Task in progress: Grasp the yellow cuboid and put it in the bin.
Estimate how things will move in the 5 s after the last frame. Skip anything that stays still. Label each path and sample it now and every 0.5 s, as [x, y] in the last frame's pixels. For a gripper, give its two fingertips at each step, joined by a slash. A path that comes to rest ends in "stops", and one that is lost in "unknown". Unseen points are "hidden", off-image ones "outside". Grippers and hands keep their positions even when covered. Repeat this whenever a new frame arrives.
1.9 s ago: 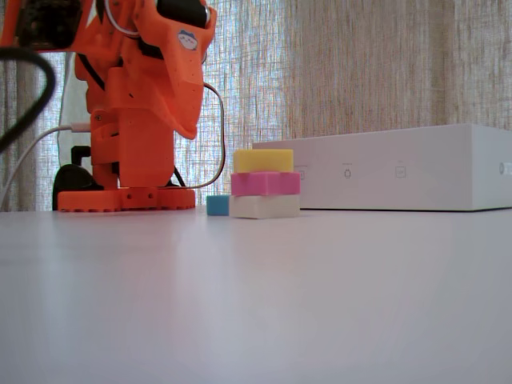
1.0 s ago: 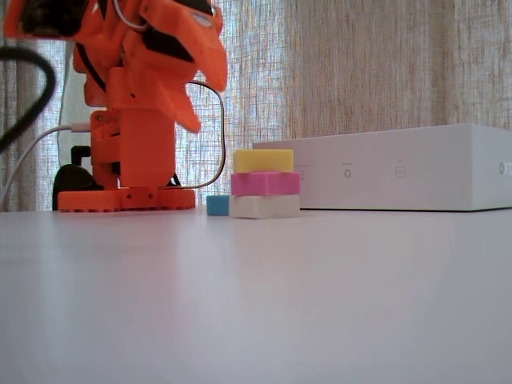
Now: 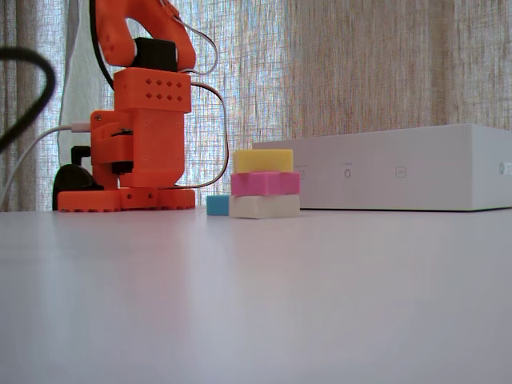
yellow cuboid: [263, 161] [263, 161] [263, 161] [263, 161] [263, 161] [263, 160] [262, 159] [274, 146] [338, 83] [401, 21] hidden
orange gripper: outside [234, 96]/[252, 70] [230, 136]/[251, 122] [234, 155]/[255, 143] [237, 166]/[257, 157] [239, 170]/[257, 165] [237, 169]/[254, 165] [251, 155]/[266, 151] [322, 91]/[334, 82] [393, 27]/[402, 14] [419, 23]/[416, 0]

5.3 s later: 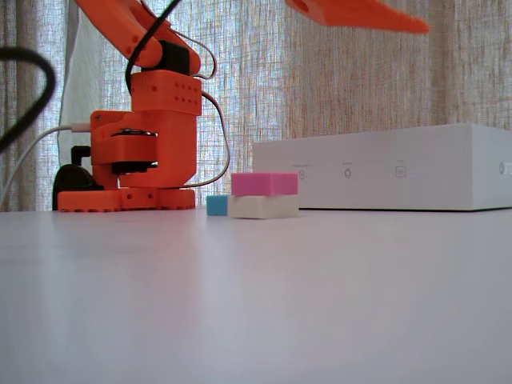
orange gripper: [427, 30]/[416, 0] [214, 34]/[236, 0] [188, 115]/[200, 93] [184, 138]/[185, 130] stops

